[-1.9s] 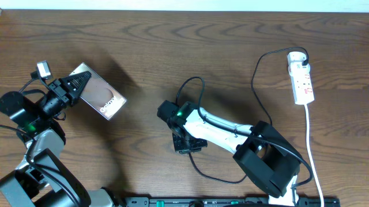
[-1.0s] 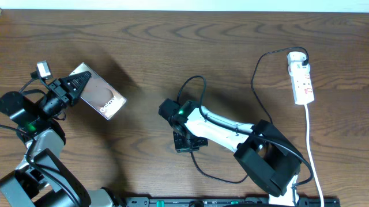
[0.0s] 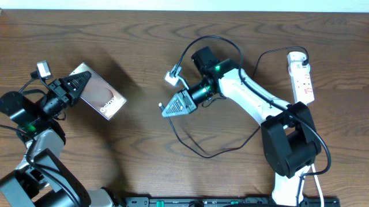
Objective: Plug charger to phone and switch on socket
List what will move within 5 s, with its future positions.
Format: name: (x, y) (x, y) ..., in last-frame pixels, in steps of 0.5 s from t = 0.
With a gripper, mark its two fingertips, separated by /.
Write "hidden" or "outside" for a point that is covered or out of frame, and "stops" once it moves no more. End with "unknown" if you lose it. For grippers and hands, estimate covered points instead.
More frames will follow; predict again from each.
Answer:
Galaxy smartphone: (98, 91) (103, 92) (114, 91) (119, 90) (123, 91) stops
black charger cable: (257, 128) (244, 128) stops
robot's left gripper: (89, 74)/(89, 74) (96, 75)/(96, 74) (111, 72)/(111, 72) (112, 72)/(112, 72) (121, 73)/(121, 73) stops
robot's right gripper: (163, 115)/(163, 115) (148, 139)/(148, 139) (151, 131)/(151, 131) (150, 131)/(150, 131) (150, 130)/(150, 130) (148, 129)/(148, 129) (148, 128)/(148, 128) (147, 126)/(147, 126) stops

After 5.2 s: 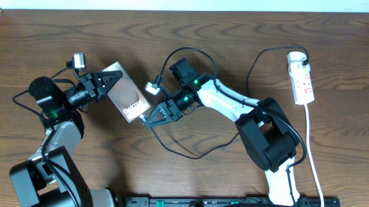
Galaxy smartphone: (126, 91) (126, 91) (126, 91) (127, 89) (128, 88) (127, 88) (126, 85) (125, 83) (123, 79) stops
robot's left gripper: (121, 74)/(121, 73) (121, 74)/(121, 74) (121, 74)/(121, 73) (123, 71)/(123, 70) (123, 70)/(123, 70) (122, 70)/(122, 69) (120, 67)/(120, 67) (118, 66)/(118, 65) (115, 62)/(115, 62) stops
robot's right gripper: (146, 125)/(146, 125) (146, 125)/(146, 125) (147, 123)/(147, 123) (147, 123)/(147, 123) (148, 120)/(148, 120) (152, 115)/(152, 115) (152, 114)/(152, 114) (152, 110)/(152, 110) (153, 107)/(153, 107) (151, 103)/(151, 103) (151, 103)/(151, 103)

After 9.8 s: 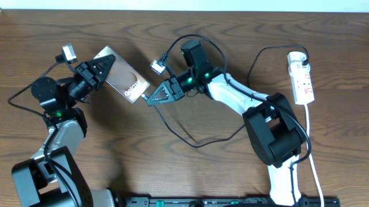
robot's left gripper: (114, 57)/(114, 57) (116, 56)/(116, 56) (116, 56)/(116, 56) (116, 56)/(116, 56) (116, 55)/(116, 55) (116, 54)/(116, 54) (118, 52)/(118, 52) stops

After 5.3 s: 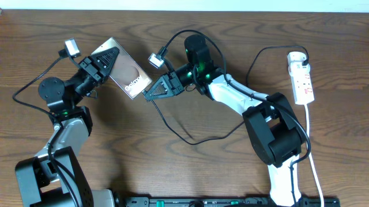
Galaxy smartphone: (122, 68) (124, 70) (132, 78) (124, 81) (115, 82) (114, 85) (114, 86) (119, 94) (119, 107) (117, 116) (117, 121)
black charger cable: (243, 122) (243, 123) (242, 125) (237, 125) (235, 124) (234, 124) (234, 124) (237, 124) (240, 125) stops
robot's left gripper: (119, 50)/(119, 50) (119, 50)/(119, 50) (135, 62)/(135, 62) (122, 62)/(122, 62) (111, 64)/(111, 64) (113, 66)/(113, 66) (115, 69)/(115, 69) (117, 77)/(117, 77) (114, 95)/(114, 95) (108, 105)/(109, 105) (108, 112)/(108, 111)
robot's right gripper: (146, 97)/(146, 97) (146, 97)/(146, 97) (144, 93)/(144, 92) (147, 92)/(144, 88) (157, 78)/(157, 77) (165, 79)/(178, 82) (181, 86)/(200, 86) (188, 82)/(210, 81) stops

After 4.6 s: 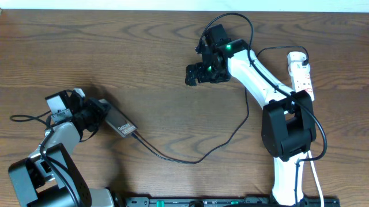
Galaxy smartphone: (116, 118) (117, 122) (120, 124) (123, 123) stops
robot's left gripper: (108, 107)/(108, 106) (109, 113)/(109, 112) (110, 117)/(110, 115) (109, 119)/(113, 111) (107, 124)/(114, 112) (103, 126)/(113, 107) (103, 96)/(121, 83) (123, 85)/(146, 80) (122, 70)/(146, 66) stops
robot's right gripper: (187, 82)/(210, 79) (187, 82)/(210, 79) (187, 82)/(210, 79) (187, 82)/(210, 79) (187, 82)/(210, 79) (187, 82)/(210, 79) (193, 74)/(218, 72) (268, 36)/(300, 41) (317, 49)/(340, 58) (303, 62)/(323, 70) (299, 65)/(319, 72)

